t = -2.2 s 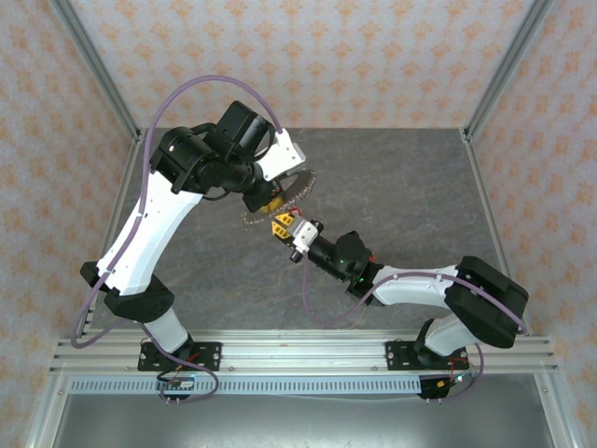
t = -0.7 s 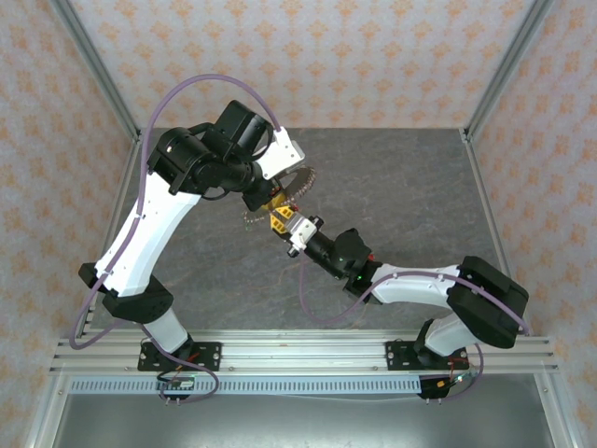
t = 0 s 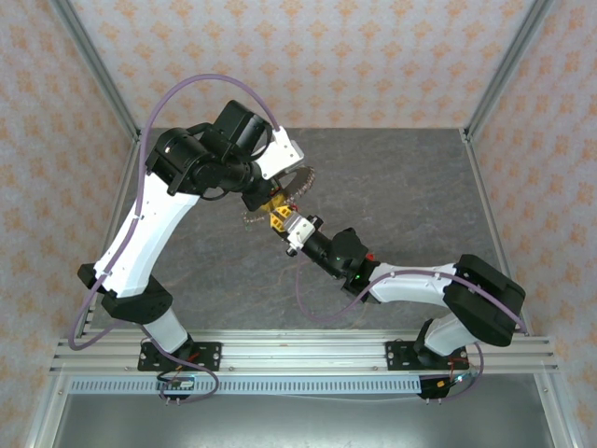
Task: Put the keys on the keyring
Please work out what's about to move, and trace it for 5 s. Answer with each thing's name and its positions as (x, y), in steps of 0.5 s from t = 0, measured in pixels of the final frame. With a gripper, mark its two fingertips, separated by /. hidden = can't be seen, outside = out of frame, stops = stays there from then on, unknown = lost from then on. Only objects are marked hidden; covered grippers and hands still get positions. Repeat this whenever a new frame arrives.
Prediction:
large metal keyring disc with tags: (279, 195) (274, 193) (271, 197) (266, 224) (269, 249) (273, 255) (277, 259) (278, 268) (280, 271) (284, 270) (287, 269)
robot's left gripper: (277, 186)/(277, 186) (273, 185)/(273, 186) (264, 188)/(264, 188) (259, 221)/(265, 221) (251, 253)/(259, 251) (242, 246)/(251, 244) (254, 215)/(263, 216) (268, 219)/(276, 225) (258, 219)/(267, 225) (270, 231)/(278, 238) (292, 252)/(295, 261)
robot's right gripper: (273, 213)/(276, 209) (276, 210)/(276, 210) (285, 218)/(285, 218) (284, 242)/(284, 242) (288, 265)/(288, 265) (286, 256)/(286, 256) (287, 239)/(287, 239) (283, 255)/(283, 255) (281, 290)/(281, 290) (295, 266)/(295, 266) (304, 260)/(304, 260)

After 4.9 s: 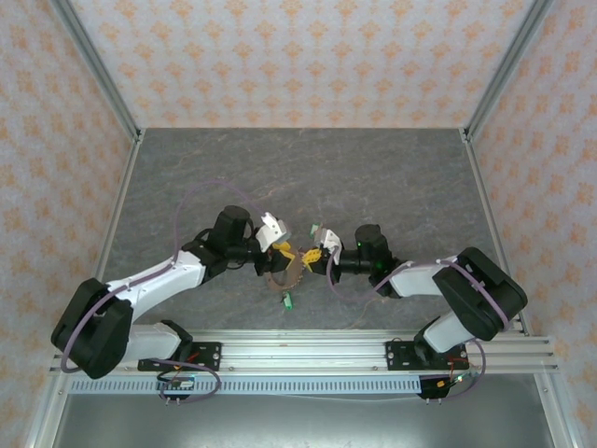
large metal keyring disc with tags: (286, 269) (287, 269) (287, 269) (287, 269) (287, 268) (287, 268) (286, 268) (286, 268) (282, 267) (275, 265) (275, 266)
robot's left gripper: (290, 248)/(294, 257) (296, 257)/(298, 265) (298, 256)/(299, 262) (298, 256)/(300, 262) (299, 260)/(299, 260) (300, 260)/(300, 260) (299, 258)/(300, 263) (300, 260)/(300, 260) (294, 256)/(294, 256) (285, 254)/(285, 254) (285, 254)/(285, 254)
robot's right gripper: (303, 260)/(303, 260) (303, 261)/(303, 261) (302, 262)/(302, 262) (301, 262)/(301, 262) (302, 261)/(302, 261) (304, 262)/(304, 260) (304, 259)/(304, 259) (303, 259)/(303, 259) (320, 227)/(329, 219) (323, 220)/(333, 219) (310, 232)/(319, 230)

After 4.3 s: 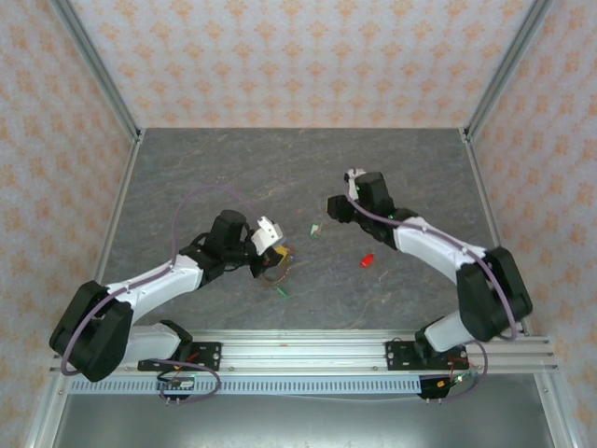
robot's right gripper: (331, 203)/(340, 203) (313, 234)/(322, 232) (309, 230)/(316, 228) (311, 233)/(315, 232) (311, 234)/(314, 234) (314, 231)/(324, 230) (315, 230)/(324, 232) (314, 231)/(320, 234) (312, 234)/(318, 237) (313, 236)/(317, 237) (321, 238)/(322, 238)

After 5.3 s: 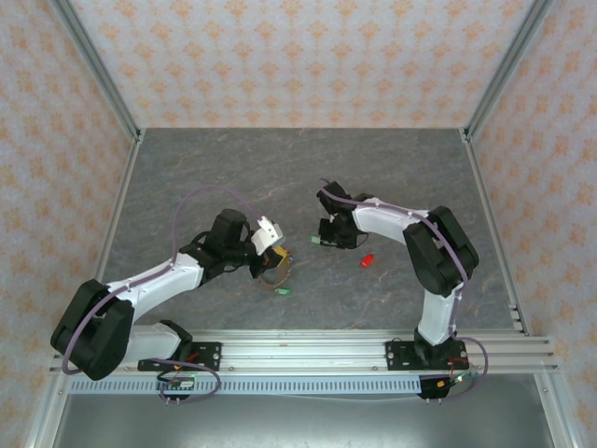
large metal keyring disc with tags: (274, 266) (274, 267) (274, 268) (274, 268) (274, 268) (277, 269) (280, 270) (284, 272) stops
key with green tag: (319, 240) (319, 240) (318, 241) (318, 241) (318, 241) (317, 241) (313, 246) (306, 257) (301, 261) stops
robot's right gripper: (327, 243)/(331, 244) (326, 242)/(328, 242) (325, 239)/(328, 240) (325, 240)/(328, 241) (326, 240)/(326, 240) (322, 226)/(322, 226) (312, 244)/(312, 244) (304, 252)/(304, 252) (302, 256)/(302, 256) (299, 255)/(299, 255) (302, 250)/(302, 250)

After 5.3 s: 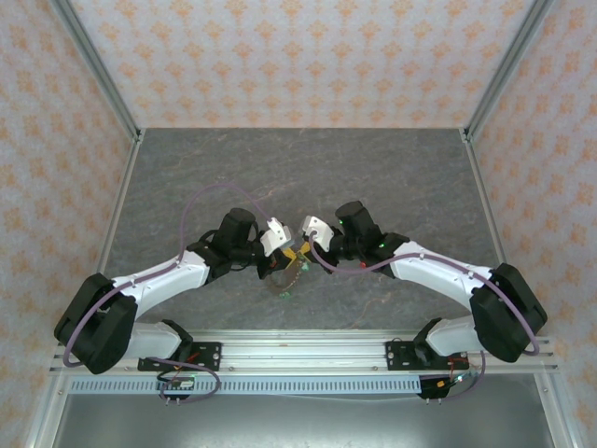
key with green tag: (303, 263) (309, 263) (313, 262) (317, 261) (319, 260) (314, 262) (309, 262) (308, 262) (308, 262) (315, 262) (320, 261)
robot's right gripper: (303, 250)/(303, 250) (307, 253)/(307, 253) (309, 256)/(309, 256) (321, 254)/(321, 254) (323, 248)/(327, 245) (309, 258)/(310, 253) (303, 258)/(303, 253) (301, 260)/(301, 255) (301, 262)/(300, 255) (299, 259)/(299, 258) (301, 253)/(301, 253)

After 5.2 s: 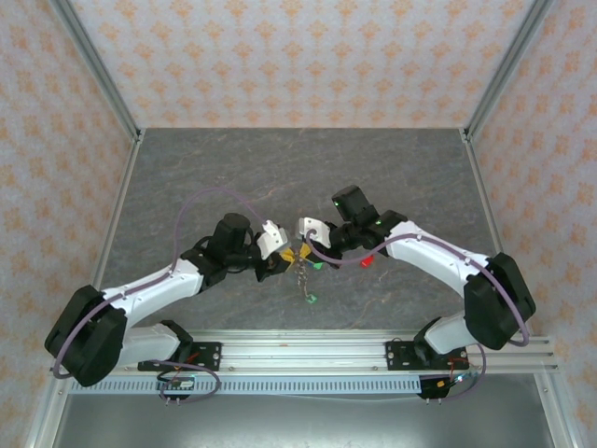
large metal keyring disc with tags: (300, 268) (302, 268) (298, 269) (297, 269) (298, 270) (298, 271) (296, 272) (291, 272) stops
robot's right gripper: (303, 255)/(303, 255) (305, 256)/(305, 256) (304, 255)/(304, 255) (303, 254)/(303, 254) (301, 253)/(301, 253) (300, 254)/(300, 254) (303, 260)/(304, 254) (328, 228)/(335, 226) (319, 247)/(327, 248) (322, 255)/(327, 255) (323, 251)/(328, 251)

